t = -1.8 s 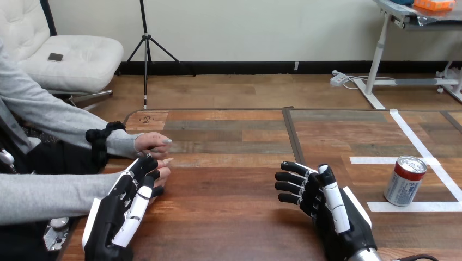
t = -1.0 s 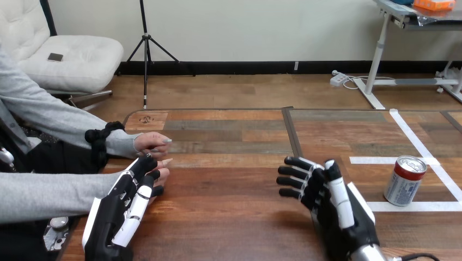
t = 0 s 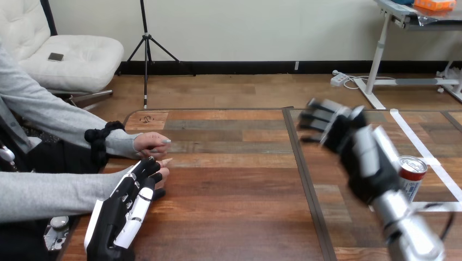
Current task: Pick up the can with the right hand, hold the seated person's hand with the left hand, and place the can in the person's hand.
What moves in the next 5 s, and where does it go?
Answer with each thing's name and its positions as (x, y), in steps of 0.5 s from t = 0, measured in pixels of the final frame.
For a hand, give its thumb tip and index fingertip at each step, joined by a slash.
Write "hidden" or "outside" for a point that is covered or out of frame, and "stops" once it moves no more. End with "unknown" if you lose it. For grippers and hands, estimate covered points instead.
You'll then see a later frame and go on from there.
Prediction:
right robot hand: (359, 108)/(309, 103) (393, 80)/(340, 73) (420, 63)/(365, 56) (438, 62)/(383, 58) (454, 63)/(403, 61) (461, 71)/(419, 69) (461, 83)/(422, 83) (461, 93)/(423, 96) (455, 101)/(419, 105) (445, 106)/(417, 112) (435, 109)/(414, 116)

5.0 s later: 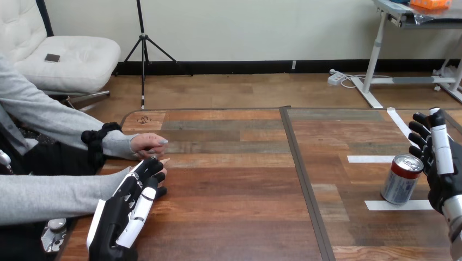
silver and red can: (402, 180) (399, 179) (397, 179) (393, 178) (391, 178) stops
right robot hand: (435, 109)/(414, 116) (420, 115)/(408, 122) (410, 123)/(404, 128) (404, 125)/(398, 132) (392, 134)/(396, 134) (380, 143)/(393, 137) (369, 160)/(395, 143) (366, 166)/(394, 145) (364, 171)/(394, 146) (364, 172)/(393, 147) (372, 172)/(397, 151)

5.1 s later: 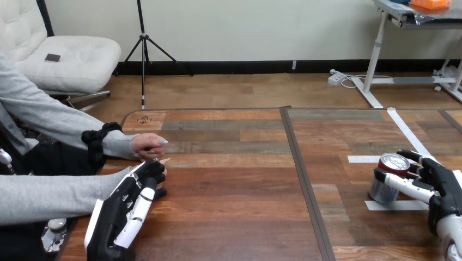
silver and red can: (389, 178) (388, 180) (387, 182) (386, 183) (385, 183) (384, 181) (380, 173) (375, 161) (370, 149) stops
left robot hand: (162, 175)/(162, 167) (161, 175)/(162, 167) (160, 175)/(161, 167) (158, 175)/(160, 167) (157, 175)/(159, 167) (158, 175)/(160, 167) (162, 179)/(163, 166) (167, 184)/(166, 164) (171, 190)/(169, 163) (167, 187)/(157, 144) (159, 189)/(147, 131)
right robot hand: (375, 172)/(398, 152) (375, 173)/(398, 155) (375, 173)/(399, 159) (375, 174)/(399, 161) (373, 174)/(398, 160) (372, 172)/(396, 158) (368, 166)/(392, 148) (362, 157)/(386, 135) (356, 147)/(380, 121) (353, 147)/(378, 120) (351, 149)/(376, 122)

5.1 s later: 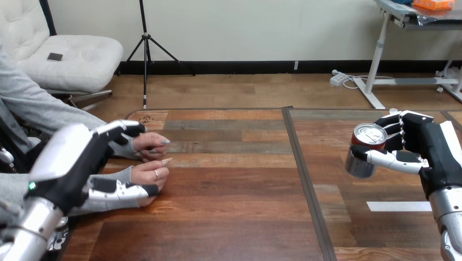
left robot hand: (157, 190)/(145, 129) (156, 180)/(148, 118) (155, 170)/(152, 107) (154, 191)/(153, 129) (151, 204)/(154, 143) (147, 211)/(153, 151) (139, 218)/(147, 158) (124, 223)/(131, 162) (114, 226)/(120, 165) stops
human hand on the right: (170, 159)/(166, 172) (170, 161)/(165, 173) (169, 162)/(164, 174) (169, 162)/(164, 174) (170, 163)/(165, 175) (171, 163)/(166, 176) (172, 165)/(167, 176) (175, 167)/(170, 178) (179, 169)/(173, 180) (184, 172)/(176, 182) (188, 175)/(179, 184)

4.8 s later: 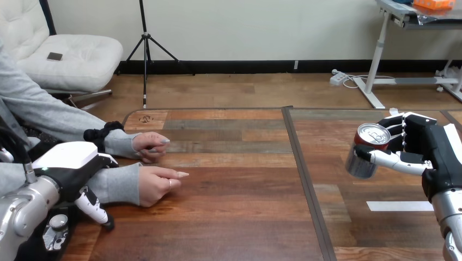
left robot hand: (111, 228)/(117, 167) (116, 222)/(121, 166) (121, 215)/(125, 165) (125, 205)/(127, 165) (127, 201)/(127, 166) (127, 202)/(125, 168) (127, 201)/(124, 167) (127, 200)/(125, 166) (130, 196)/(127, 160) (137, 184)/(132, 147) (144, 172)/(137, 133)
human hand on the right: (187, 174)/(178, 183) (189, 176)/(180, 184) (192, 177)/(182, 186) (193, 179)/(183, 187) (193, 181)/(183, 189) (192, 178)/(183, 188) (192, 174)/(185, 184) (193, 171)/(188, 180) (195, 164)/(192, 171) (200, 148)/(198, 156) (204, 133)/(204, 140)

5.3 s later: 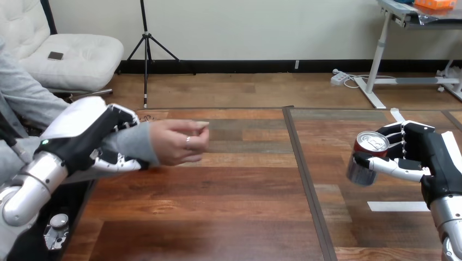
silver and red can: (367, 158) (362, 159) (354, 157) (343, 151) (330, 145) (315, 140) (293, 138) (276, 137) (266, 136) (261, 135) (261, 134)
left robot hand: (148, 165)/(139, 125) (155, 162)/(146, 121) (157, 163)/(149, 121) (159, 165)/(151, 124) (162, 167)/(154, 126) (168, 168)/(160, 128) (175, 169)/(167, 129) (180, 172)/(173, 131) (184, 176)/(176, 136) (186, 180)/(179, 139) (187, 181)/(180, 141)
right robot hand: (354, 158)/(377, 131) (348, 159)/(371, 132) (340, 157)/(363, 130) (329, 151)/(351, 124) (316, 145)/(338, 118) (300, 140)/(322, 112) (280, 138)/(300, 109) (262, 138)/(282, 109) (253, 137)/(272, 107) (248, 136)/(266, 106) (248, 136)/(266, 105)
human hand on the right: (207, 123)/(207, 130) (216, 122)/(217, 128) (220, 124)/(221, 129) (222, 127)/(227, 135) (225, 129)/(235, 143) (231, 131)/(245, 149) (238, 131)/(255, 154) (241, 130)/(262, 160) (242, 132)/(267, 172) (242, 135)/(271, 178) (241, 137)/(271, 176)

